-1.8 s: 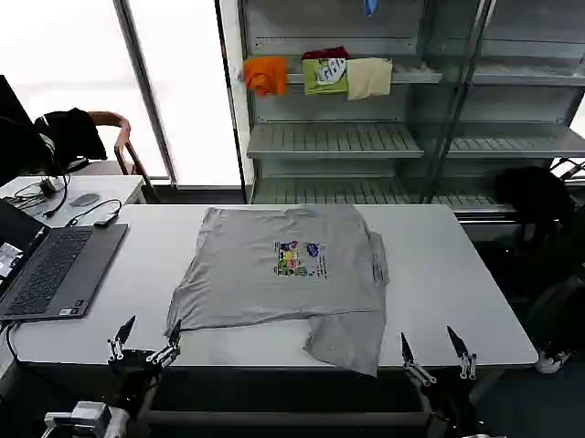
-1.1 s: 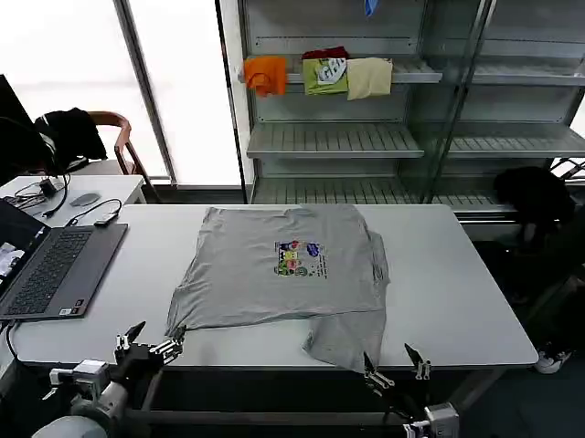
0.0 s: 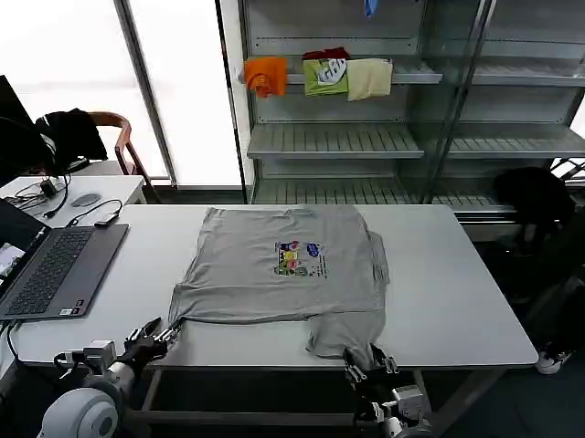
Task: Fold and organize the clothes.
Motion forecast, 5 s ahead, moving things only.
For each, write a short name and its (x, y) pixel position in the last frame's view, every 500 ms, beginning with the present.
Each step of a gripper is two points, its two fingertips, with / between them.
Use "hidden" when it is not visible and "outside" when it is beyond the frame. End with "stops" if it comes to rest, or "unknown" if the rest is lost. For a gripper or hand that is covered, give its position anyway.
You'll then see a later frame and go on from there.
gray polo shirt: (286, 272) (285, 272) (285, 267) (284, 260) (283, 253) (283, 247) stops
robot's left gripper: (170, 323)/(170, 323) (177, 323)/(177, 323) (169, 303)/(169, 303) (174, 273)/(174, 273) (184, 248)/(184, 248) (188, 241)/(189, 241) (178, 243)/(206, 241) (171, 239)/(200, 237) (164, 244)/(194, 244) (173, 264)/(202, 264) (165, 266)/(192, 264)
robot's right gripper: (358, 347)/(359, 347) (358, 347)/(358, 347) (369, 330)/(369, 330) (373, 289)/(373, 289) (364, 247)/(364, 247) (358, 232)/(358, 232) (342, 242)/(368, 228) (353, 235)/(379, 222) (368, 239)/(397, 226) (370, 277)/(398, 267) (362, 280)/(389, 271)

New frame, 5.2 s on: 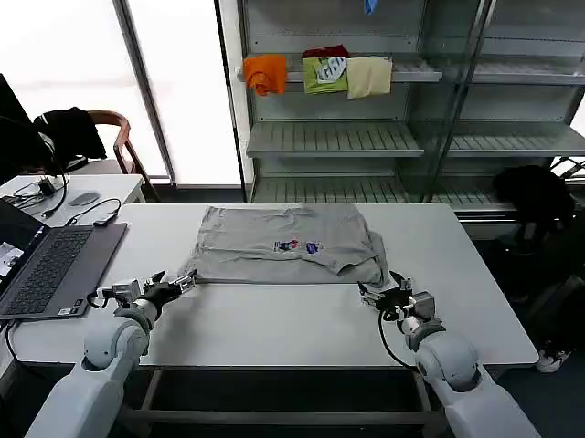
gray polo shirt: (283, 245) (283, 245) (283, 245) (283, 249) (285, 267) (288, 287) (290, 304) stops
robot's left gripper: (167, 270)/(193, 268) (181, 275)/(191, 274) (189, 276)/(189, 276) (179, 274)/(179, 274) (167, 300)/(167, 300) (144, 332)/(170, 328) (123, 335)/(163, 330) (143, 278)/(181, 278) (165, 242)/(197, 243) (168, 243)/(197, 245) (173, 247)/(200, 249)
robot's right gripper: (360, 277)/(387, 268) (365, 272)/(378, 268) (372, 270)/(372, 270) (379, 272)/(379, 272) (390, 298)/(390, 298) (397, 327)/(397, 327) (393, 336)/(426, 326) (404, 288)/(437, 278) (359, 222)/(385, 214) (340, 216)/(364, 208) (340, 228)/(362, 220)

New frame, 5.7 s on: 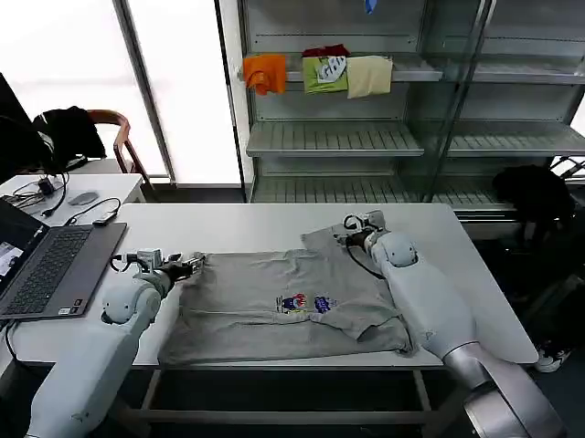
gray polo shirt: (290, 304) (290, 304) (290, 304) (288, 303) (288, 306) (288, 313) (289, 321) stops
robot's left gripper: (190, 253)/(195, 254) (195, 257)/(196, 257) (194, 250)/(194, 250) (192, 243)/(192, 243) (184, 250)/(185, 250) (178, 265)/(179, 265) (184, 285)/(185, 285) (167, 298)/(199, 304) (160, 305)/(193, 313) (153, 305)/(188, 309) (162, 310)/(194, 303)
robot's right gripper: (339, 235)/(360, 227) (347, 236)/(348, 236) (346, 231)/(346, 231) (341, 217)/(341, 217) (353, 229)/(353, 229) (359, 246)/(359, 246) (365, 274)/(365, 274) (356, 292)/(386, 283) (392, 296)/(427, 295) (429, 280)/(467, 281) (457, 277)/(497, 280)

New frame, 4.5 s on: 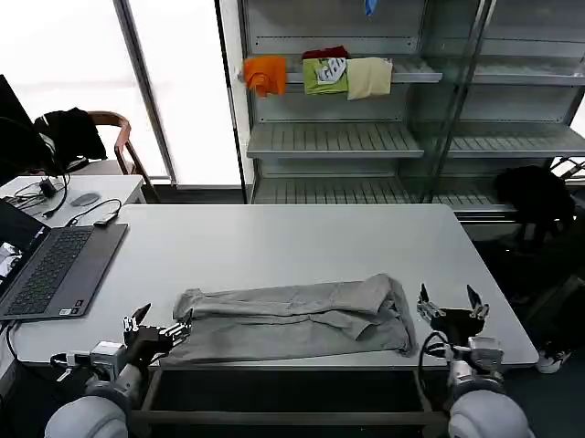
gray polo shirt: (290, 323) (291, 323) (292, 323) (297, 322) (247, 310) (197, 297) (230, 298) (247, 303) (249, 307) stops
robot's left gripper: (153, 305)/(188, 309) (162, 310)/(194, 303) (186, 313)/(186, 313) (196, 313)/(196, 313) (171, 284)/(171, 284) (105, 253)/(105, 253) (192, 251)/(192, 251) (267, 274)/(268, 274) (273, 281)/(304, 287) (285, 267)/(318, 276) (231, 267)/(264, 274)
robot's right gripper: (429, 280)/(467, 281) (457, 277)/(497, 280) (457, 275)/(497, 277) (455, 274)/(494, 276) (452, 269)/(492, 271) (451, 266)/(490, 268) (450, 265)/(489, 268) (448, 266)/(488, 268) stops

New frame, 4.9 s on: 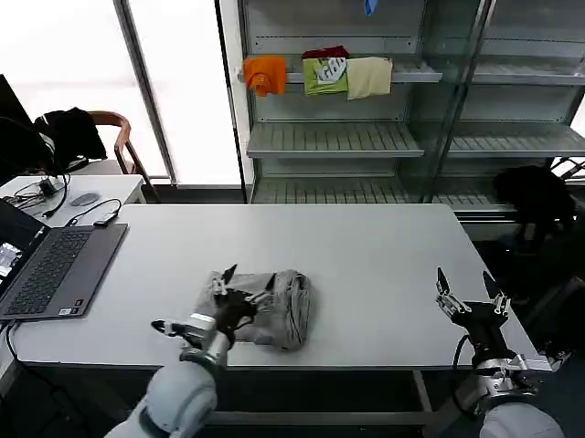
gray polo shirt: (250, 308) (250, 308) (251, 308) (252, 308) (254, 308) (216, 285) (152, 247) (150, 244) (212, 276) (231, 281) (249, 286)
robot's left gripper: (251, 262)/(284, 270) (193, 292)/(224, 293) (194, 292)/(222, 290) (210, 297)/(223, 296) (220, 299)/(220, 299) (212, 289)/(212, 289) (154, 256)/(154, 256) (157, 222)/(157, 222) (251, 271)/(252, 271) (266, 252)/(293, 271) (249, 219)/(282, 235)
robot's right gripper: (444, 266)/(483, 269) (443, 266)/(482, 268) (440, 266)/(479, 268) (439, 267)/(478, 269) (439, 266)/(478, 267) (436, 263)/(474, 265) (432, 259)/(471, 261) (435, 260)/(474, 261) (436, 262)/(474, 264) (428, 263)/(466, 265) (399, 256)/(435, 255)

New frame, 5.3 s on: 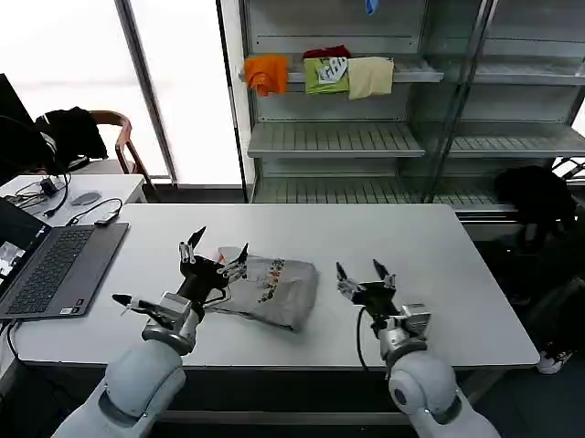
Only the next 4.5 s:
gray polo shirt: (261, 288) (261, 288) (261, 287) (261, 286) (280, 284) (300, 281) stops
robot's left gripper: (214, 226)/(250, 240) (202, 249)/(236, 260) (199, 257)/(233, 267) (203, 261)/(237, 272) (205, 263)/(239, 273) (208, 264)/(242, 275) (201, 278)/(235, 288) (173, 305)/(210, 312) (155, 321)/(194, 326) (143, 320)/(181, 323)
robot's right gripper: (350, 255)/(382, 252) (311, 281)/(339, 279) (303, 290)/(313, 289) (306, 287)/(306, 287) (326, 271)/(326, 271) (354, 266)/(382, 264) (426, 267)/(462, 267) (457, 329)/(502, 331) (464, 347)/(512, 348) (463, 352)/(510, 352)

